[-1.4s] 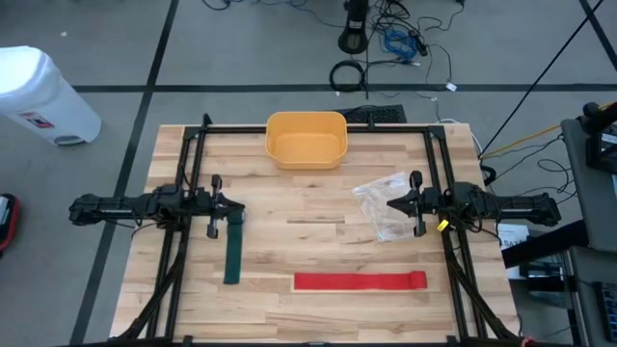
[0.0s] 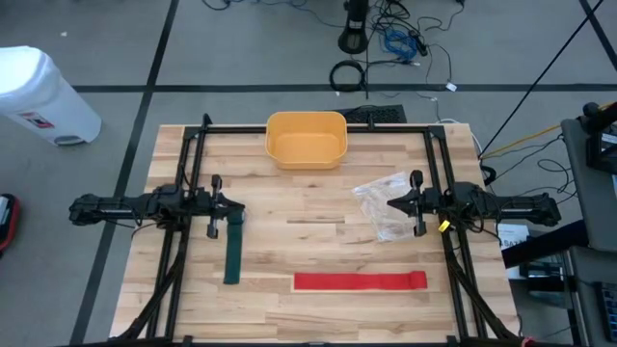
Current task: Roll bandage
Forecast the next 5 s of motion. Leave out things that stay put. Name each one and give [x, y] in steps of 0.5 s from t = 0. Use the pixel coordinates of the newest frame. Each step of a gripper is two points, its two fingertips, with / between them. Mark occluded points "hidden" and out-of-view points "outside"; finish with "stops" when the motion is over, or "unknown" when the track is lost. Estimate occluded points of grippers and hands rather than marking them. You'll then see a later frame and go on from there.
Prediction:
robot's left gripper: [246, 207]/[246, 208] [246, 207]/[246, 208] [246, 207]/[246, 208] [246, 207]/[246, 208] [235, 193]/[235, 194] [260, 208]/[260, 210] [276, 226]/[275, 227] [278, 226]/[278, 228] [278, 226]/[278, 227] [278, 226]/[278, 227] [277, 234]/[276, 235]
robot's right gripper: [386, 203]/[386, 203] [403, 191]/[403, 191] [362, 196]/[362, 196] [338, 207]/[338, 206] [339, 210]/[339, 208] [339, 211]/[339, 210] [339, 211]/[339, 209] [352, 232]/[352, 231] [380, 266]/[380, 264] [415, 294]/[415, 293] [426, 298]/[427, 297]

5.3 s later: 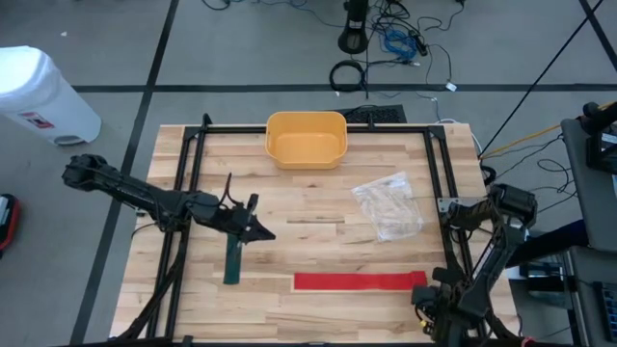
robot's right gripper: [429, 303]/[430, 300] [426, 287]/[429, 280] [424, 285]/[428, 278] [422, 289]/[428, 277] [421, 286]/[428, 273] [419, 286]/[423, 274] [420, 285]/[424, 273] [419, 280]/[423, 268] [418, 277]/[420, 269] [416, 275]/[417, 268] [417, 272]/[417, 270]

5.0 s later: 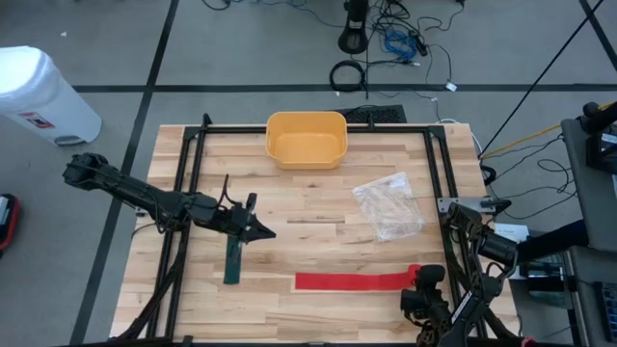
red bandage: [361, 280] [355, 283] [337, 281] [325, 272] [322, 261] [314, 264] [297, 275] [289, 274] [285, 273] [292, 275] [301, 274]
robot's left gripper: [276, 236]/[275, 237] [276, 236]/[276, 237] [276, 235]/[275, 237] [265, 250]/[264, 252] [268, 232]/[268, 233] [264, 243]/[264, 245] [263, 252]/[263, 254] [244, 250]/[244, 252] [239, 245]/[239, 246] [242, 245]/[242, 247] [261, 236]/[261, 237]
robot's right gripper: [417, 272]/[417, 270] [401, 282]/[402, 279] [365, 279]/[365, 277] [336, 263]/[337, 261] [331, 244]/[332, 243] [323, 251]/[323, 249] [291, 253]/[291, 249] [256, 245]/[255, 241] [265, 244]/[265, 241] [297, 250]/[297, 246] [300, 246]/[300, 242]

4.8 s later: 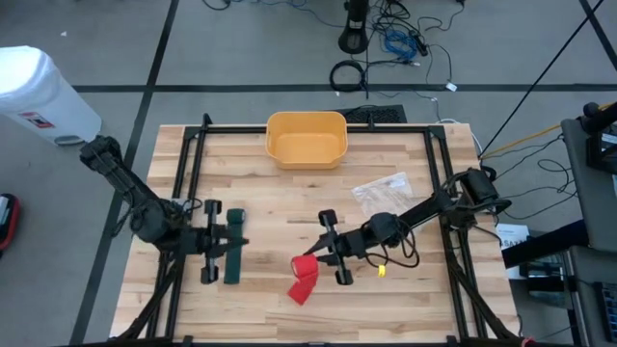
robot's left gripper: [250, 240]/[250, 242] [272, 236]/[273, 246] [283, 238]/[284, 253] [288, 243]/[288, 258] [290, 236]/[291, 251] [290, 237]/[291, 252] [292, 236]/[293, 251] [296, 233]/[297, 248] stops
robot's right gripper: [304, 258]/[303, 255] [299, 242]/[299, 239] [306, 251]/[306, 247] stops

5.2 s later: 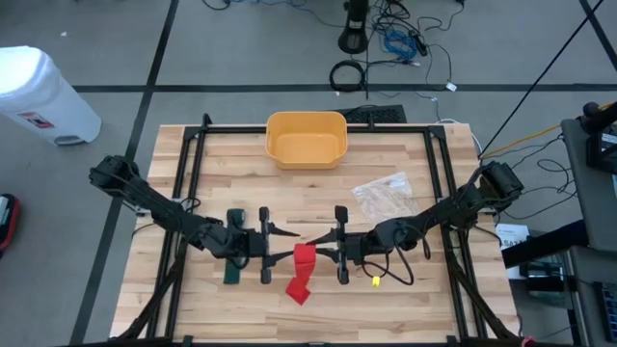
robot's right gripper: [306, 248]/[306, 245] [306, 248]/[306, 245] [306, 245]/[306, 242] [307, 244]/[307, 240] [307, 244]/[307, 240] [307, 244]/[307, 241] [309, 246]/[311, 235] [315, 244]/[318, 232] [329, 268]/[331, 255] [322, 276]/[323, 264] [319, 278]/[320, 267]

